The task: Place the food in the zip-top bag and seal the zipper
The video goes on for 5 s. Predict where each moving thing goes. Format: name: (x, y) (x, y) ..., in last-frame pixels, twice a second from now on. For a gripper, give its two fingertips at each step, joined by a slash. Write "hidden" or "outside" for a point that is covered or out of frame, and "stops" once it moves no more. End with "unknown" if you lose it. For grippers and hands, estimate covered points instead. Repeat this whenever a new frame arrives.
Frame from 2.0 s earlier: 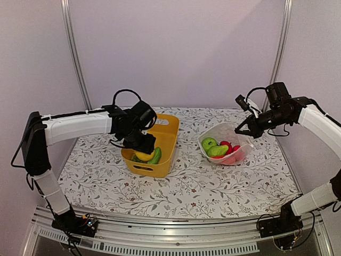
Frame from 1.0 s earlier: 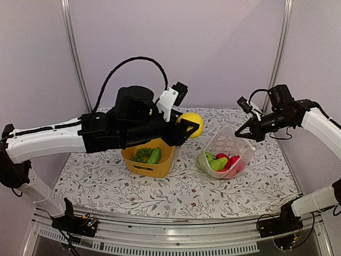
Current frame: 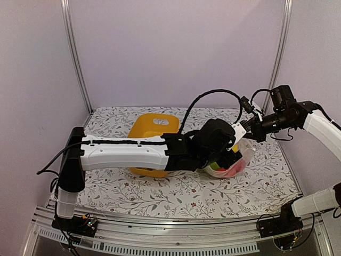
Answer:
yellow lemon: (231, 152) (234, 156) (234, 156) hidden (237, 163) (236, 159) (236, 151) (235, 151) (234, 158) stops
green apple: hidden (206, 161) hidden hidden (201, 171) (201, 166) (203, 156) (204, 158) (204, 170) stops
green pear: (216, 164) (216, 164) (216, 165) hidden (213, 170) (212, 165) (212, 157) (213, 159) (215, 168) stops
red apple: hidden (222, 159) hidden hidden (224, 178) (223, 173) (225, 163) (225, 160) (224, 165) stops
orange carrot with green leaves: (226, 172) (225, 171) (225, 171) (228, 171) (229, 170) (228, 167) (229, 160) (230, 162) (230, 172) stops
pinkish-red round fruit: (239, 164) (239, 164) (239, 164) hidden (242, 178) (241, 174) (240, 163) (240, 160) (239, 166) stops
robot's left gripper: (224, 134)/(238, 152) (203, 111)/(221, 125) (208, 165)/(215, 185) (225, 171)/(227, 184) (224, 154)/(224, 154) (225, 143)/(225, 143) (231, 136)/(231, 136) (238, 139)/(238, 140) (201, 133)/(214, 156) (143, 126)/(159, 135) (141, 143)/(157, 148)
robot's right gripper: (236, 134)/(236, 134) (236, 134)/(236, 134) (237, 135)/(237, 135) (237, 136)/(237, 136) (240, 125)/(240, 125) (238, 121)/(238, 121) (236, 121)/(236, 121) (236, 126)/(236, 126) (235, 132)/(235, 132) stops

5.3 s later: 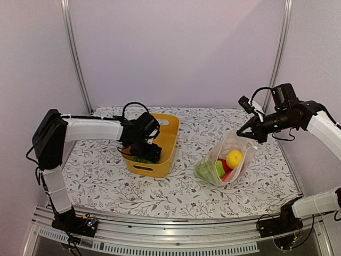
yellow lemon: (235, 159) (235, 160) (235, 160) (235, 160) (235, 160) (235, 159) (237, 151) stops
bunch of green grapes: (142, 156) (142, 156) (141, 155) (142, 154) (143, 151) (147, 128) (166, 109) (210, 124) (244, 133) (243, 137) (235, 137)
clear zip-top bag: (226, 159) (227, 159) (227, 159) (227, 159) (227, 159) (227, 158) (229, 152) (228, 151) stops
green apple: (204, 170) (204, 170) (204, 170) (204, 170) (204, 170) (204, 170) (208, 165) (208, 162) (208, 161) stops
green pear: (217, 170) (217, 170) (217, 170) (217, 170) (217, 170) (217, 169) (221, 164) (220, 162) (220, 161) (220, 161) (218, 158)
red apple: (224, 166) (224, 166) (224, 166) (224, 166) (224, 166) (224, 165) (230, 158) (227, 158) stops
orange carrot with green leaves: (229, 175) (229, 175) (230, 175) (230, 175) (230, 175) (230, 174) (234, 167) (232, 166) stops
pinkish-red round fruit: (239, 167) (239, 167) (239, 167) (239, 167) (239, 167) (238, 167) hidden hidden (240, 159) stops
robot's left gripper: (144, 155)/(158, 160) (146, 157)/(159, 161) (143, 151)/(153, 155) (133, 157)/(142, 161) (137, 157)/(138, 158) (140, 131)/(141, 131) (159, 110)/(160, 111) (201, 120)/(202, 120) (234, 136)/(234, 137) (230, 141)/(231, 141) (221, 140)/(221, 140)
robot's right gripper: (238, 134)/(238, 133) (238, 134)/(238, 134) (238, 134)/(238, 134) (238, 135)/(238, 135) (238, 135)/(238, 135) (238, 135)/(238, 135) (237, 121)/(237, 121) (238, 120)/(238, 120) (236, 127)/(236, 127) stops

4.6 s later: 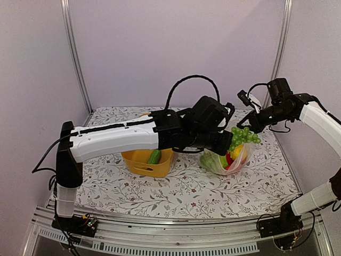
yellow lemon: (239, 153) (238, 153) (237, 154) (238, 154) (237, 154) (237, 157) (237, 160) (235, 163) (237, 156) stops
bunch of green grapes: (242, 138) (235, 137) (218, 140) (217, 149) (218, 152) hidden hidden hidden hidden hidden hidden
clear zip-top bag: (228, 151) (228, 149) (228, 147) (228, 148) (227, 149) (227, 153) (227, 157) (225, 161) (226, 154) stops
green pear: (220, 161) (218, 158) (217, 157) (216, 157) hidden hidden hidden (210, 166) (214, 164) stops
red apple: (227, 158) (226, 156) (226, 156) (226, 156) hidden hidden hidden (221, 172) hidden (227, 162) (227, 162)
orange carrot with green leaves: (231, 166) (230, 166) (226, 165) (225, 166) (226, 167) (226, 169) (227, 170) (226, 171) (228, 167) (227, 166) (226, 166)
pinkish-red round fruit: (240, 159) (240, 159) (240, 159) (241, 160) (240, 161) (241, 166) (241, 172) (240, 177) (241, 165) stops
robot's left gripper: (228, 142)/(229, 142) (220, 139)/(221, 139) (211, 143)/(212, 143) (223, 127)/(235, 131) (226, 149)/(233, 165) (214, 158)/(217, 170) (217, 155)/(217, 155) (220, 141)/(220, 141) (221, 145)/(221, 145) (215, 138)/(222, 152) (172, 121)/(187, 134)
robot's right gripper: (238, 126)/(238, 126) (238, 126)/(238, 126) (238, 127)/(238, 127) (238, 127)/(238, 127) (238, 129)/(238, 129) (238, 132)/(238, 132) (237, 136)/(237, 135) (235, 133)/(235, 132) (233, 130)/(233, 130) (233, 132)/(233, 132) (233, 133)/(233, 133)

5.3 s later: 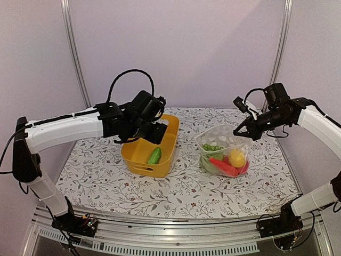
green cucumber: (155, 156) (155, 156) (155, 156) hidden hidden (158, 120) (190, 114) (215, 135) (234, 151) (237, 149) (229, 149)
robot's left gripper: (149, 126)/(164, 133) (145, 136)/(158, 139) (148, 149)/(161, 153) (147, 160)/(158, 164) (148, 159)/(154, 161) (151, 126)/(158, 129) (182, 121)/(188, 127) (208, 138)/(211, 148) (228, 152)/(229, 162) (228, 150)/(231, 159) (214, 149)/(216, 158)

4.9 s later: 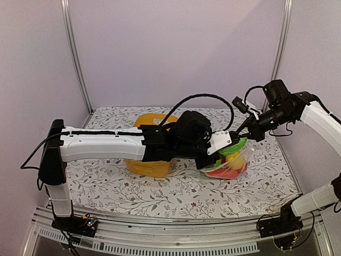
yellow lemon: (235, 161) (235, 162) (235, 163) (236, 160) (236, 161) (236, 163) (218, 186) (212, 192) (212, 182) stops
green cucumber: (231, 147) (226, 154) (223, 157) (221, 163) (222, 165) (224, 165) (212, 173) (210, 177) (206, 169) stops
clear zip-top bag: (225, 155) (225, 156) (225, 156) (225, 156) (225, 157) (226, 158) (206, 181) (203, 186) (201, 179) stops
green pear: (215, 163) hidden hidden hidden hidden hidden (195, 185) (190, 187) stops
red apple: (225, 162) hidden hidden hidden hidden hidden (202, 202) (195, 205) (200, 200) stops
orange carrot with green leaves: (223, 173) (222, 173) (221, 173) (222, 173) (224, 174) (225, 175) (213, 186) (207, 190) (208, 183) stops
pinkish-red round fruit: (241, 167) (240, 169) (240, 169) (241, 168) (242, 169) (242, 171) (223, 204) (215, 209) (221, 196) stops
robot's left gripper: (219, 148)/(222, 156) (214, 146)/(217, 159) (210, 139)/(215, 156) (207, 147)/(210, 163) (212, 169)/(213, 177) (211, 166)/(211, 166) (206, 155)/(206, 155) (202, 155)/(202, 155) (196, 154)/(196, 154) stops
robot's right gripper: (234, 136)/(234, 136) (234, 137)/(234, 137) (234, 137)/(234, 137) (234, 138)/(234, 138) (235, 140)/(235, 140) (235, 141)/(235, 141) (224, 143)/(224, 142) (233, 132)/(234, 129) (235, 149)/(235, 143) (231, 150)/(231, 146) (229, 153)/(229, 150)

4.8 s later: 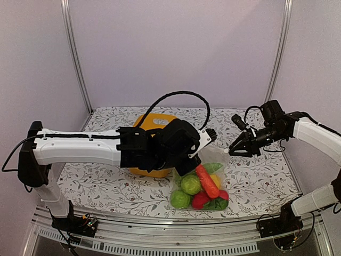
yellow lemon: (212, 183) (211, 183) (211, 183) (212, 180) (221, 167) (229, 164) (236, 165) (240, 169) stops
bunch of green grapes: (184, 177) (184, 177) (184, 178) (185, 177) (191, 170) (197, 172) hidden (223, 163) (223, 163) (223, 165) (222, 166)
green cucumber: (204, 169) (204, 169) (203, 169) (202, 168) (207, 160) (215, 163) (219, 163) (222, 161) (222, 161) (222, 162) (222, 164)
clear zip-top bag: (201, 179) (200, 179) (200, 179) (202, 176) (209, 164) (214, 163) (222, 165) (227, 166) (228, 166) (228, 167) (228, 169)
green apple: (180, 199) (180, 199) (181, 200) (183, 198) (193, 185) (203, 185) (210, 186) (215, 183) (216, 182) (217, 184) (218, 185)
green pear: (191, 185) (191, 185) (191, 185) (192, 182) (198, 176) (207, 178) (213, 178) (216, 174) (217, 174) (217, 176) (218, 178)
red apple: (201, 201) (201, 201) (201, 201) (202, 199) (211, 184) (223, 180) (229, 184) hidden hidden hidden hidden
orange carrot with green leaves: (208, 183) (208, 183) (208, 184) (208, 182) (212, 173) (219, 175) (223, 175) (223, 173) (223, 173) (224, 175) (225, 177)
pinkish-red round fruit: (221, 196) (221, 196) (222, 197) (223, 194) (231, 177) (240, 172) (247, 176) (248, 185) (248, 186) (250, 185) (252, 184)
robot's left gripper: (196, 155)/(196, 155) (196, 155)/(196, 155) (195, 156)/(195, 156) (186, 146)/(193, 157) (198, 132)/(209, 149) (223, 117)/(236, 146) (226, 134)/(231, 147) (205, 136)/(210, 148) (222, 112)/(228, 128) (242, 127)/(243, 138) (244, 137)/(245, 141)
robot's right gripper: (230, 153)/(230, 149) (228, 154)/(228, 151) (227, 153)/(227, 153) (229, 144)/(229, 144) (235, 138)/(235, 137) (243, 134)/(243, 134) (248, 137)/(248, 137) stops

